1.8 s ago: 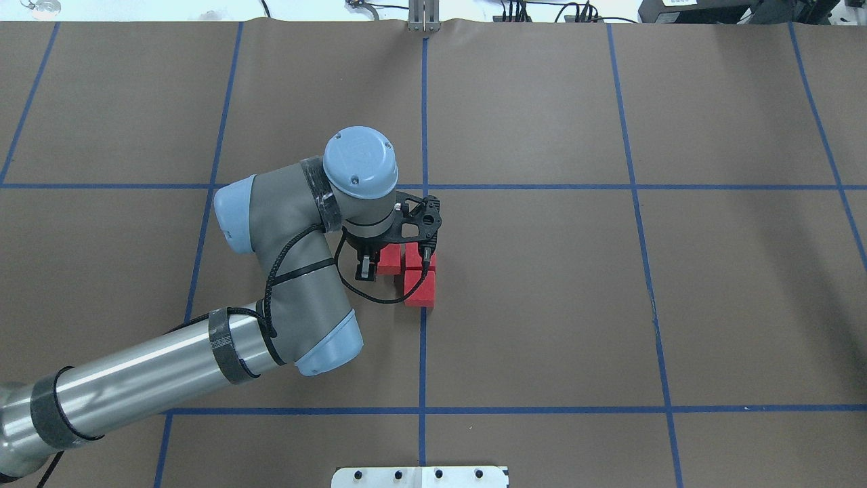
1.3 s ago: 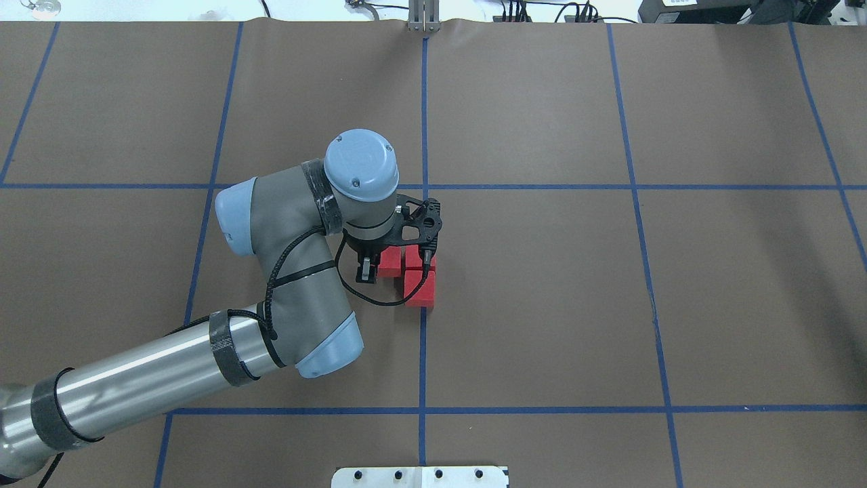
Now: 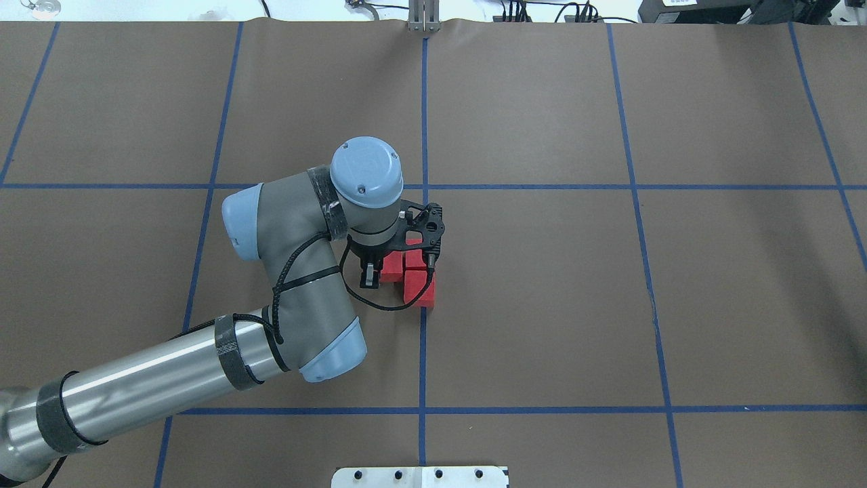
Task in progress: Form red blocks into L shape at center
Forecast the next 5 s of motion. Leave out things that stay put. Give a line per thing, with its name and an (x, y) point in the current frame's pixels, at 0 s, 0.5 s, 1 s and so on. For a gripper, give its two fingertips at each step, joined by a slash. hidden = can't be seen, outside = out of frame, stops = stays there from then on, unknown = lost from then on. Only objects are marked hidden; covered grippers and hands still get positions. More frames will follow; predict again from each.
robot's left gripper: (378, 250)/(375, 278) (378, 251)/(375, 279) (380, 251)/(377, 279) (379, 251)/(376, 279) (379, 251)/(376, 279) (378, 244)/(374, 282) (379, 233)/(374, 280) (379, 214)/(374, 263) (311, 163)/(317, 212) (148, 154)/(184, 190) outside

